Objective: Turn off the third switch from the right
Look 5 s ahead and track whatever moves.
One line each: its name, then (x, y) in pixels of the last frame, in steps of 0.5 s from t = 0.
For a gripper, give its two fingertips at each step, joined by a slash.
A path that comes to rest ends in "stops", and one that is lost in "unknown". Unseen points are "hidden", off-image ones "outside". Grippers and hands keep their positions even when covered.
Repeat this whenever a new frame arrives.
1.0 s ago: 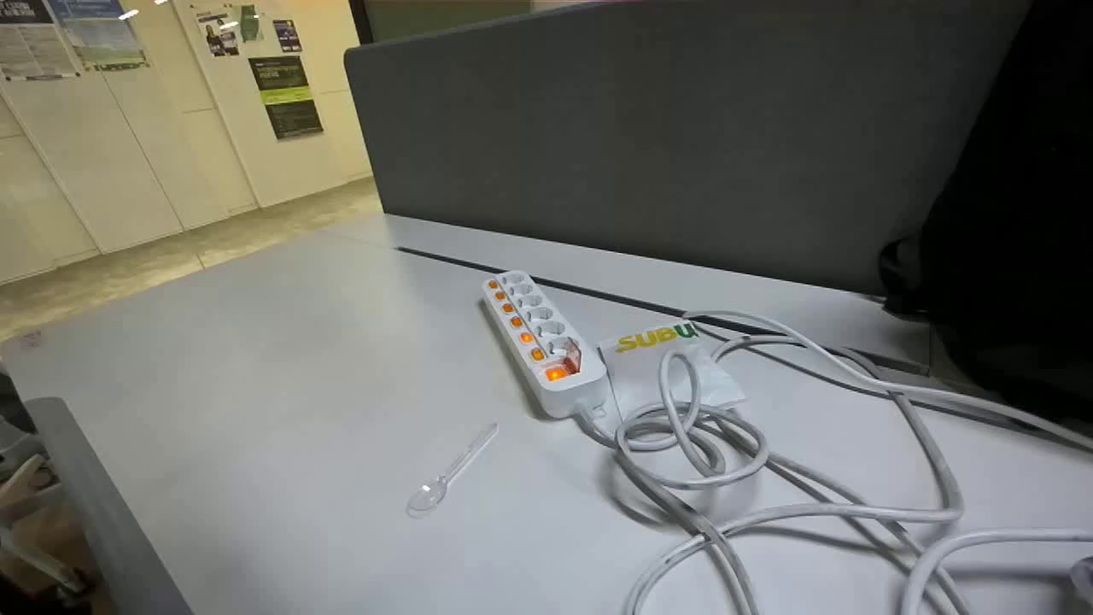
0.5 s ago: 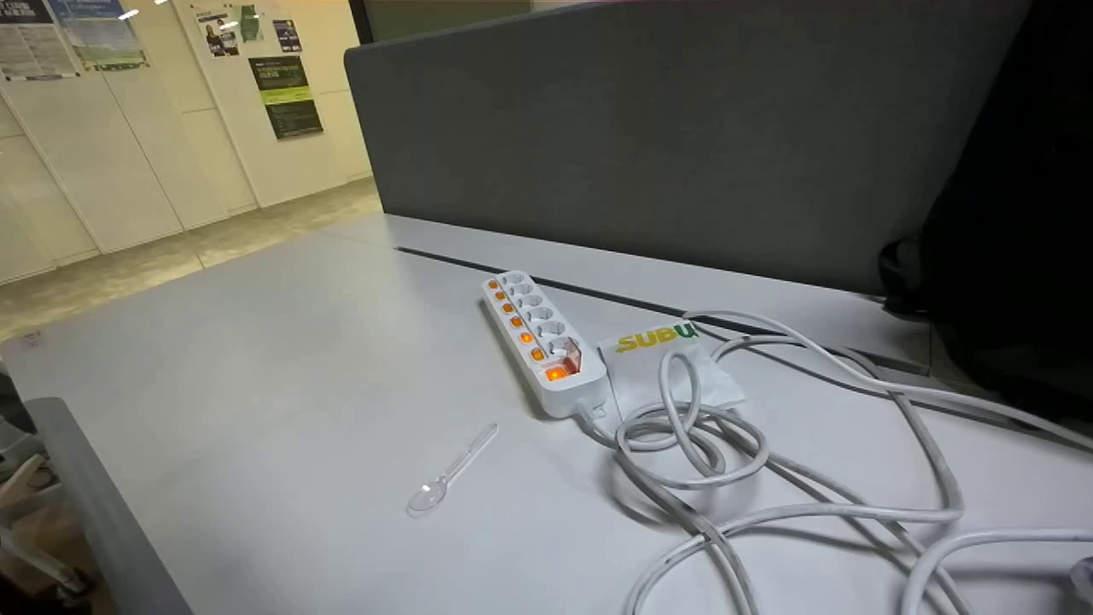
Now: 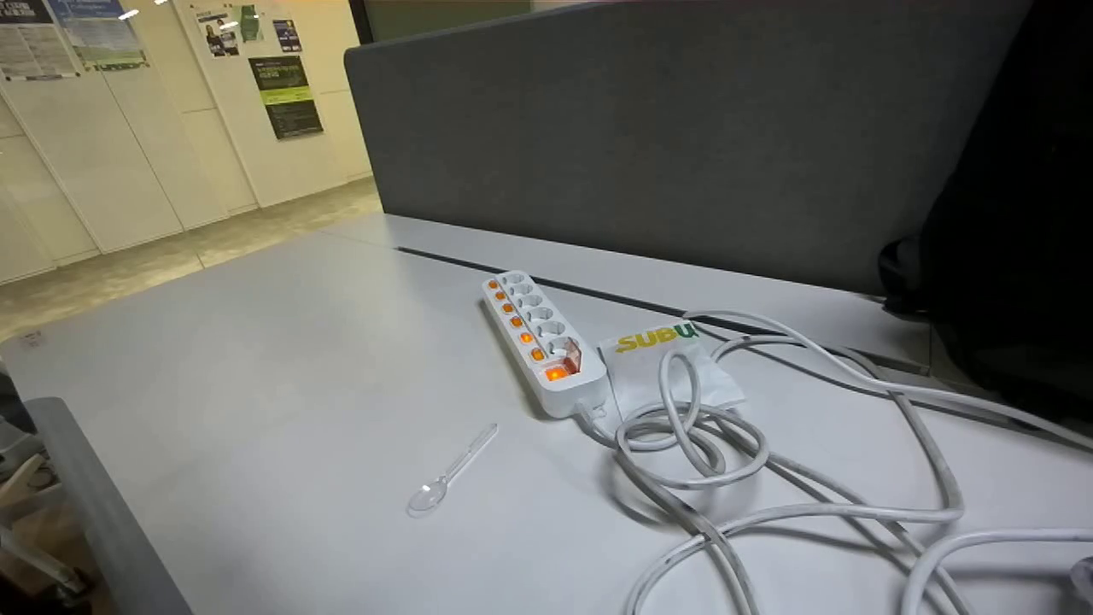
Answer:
gripper: outside outside (531, 132)/(406, 139) (472, 249)/(428, 246) (506, 260)/(505, 260) (507, 268)/(507, 268) (529, 257)/(528, 257) (523, 296)/(523, 295) (520, 332)/(520, 331) stops

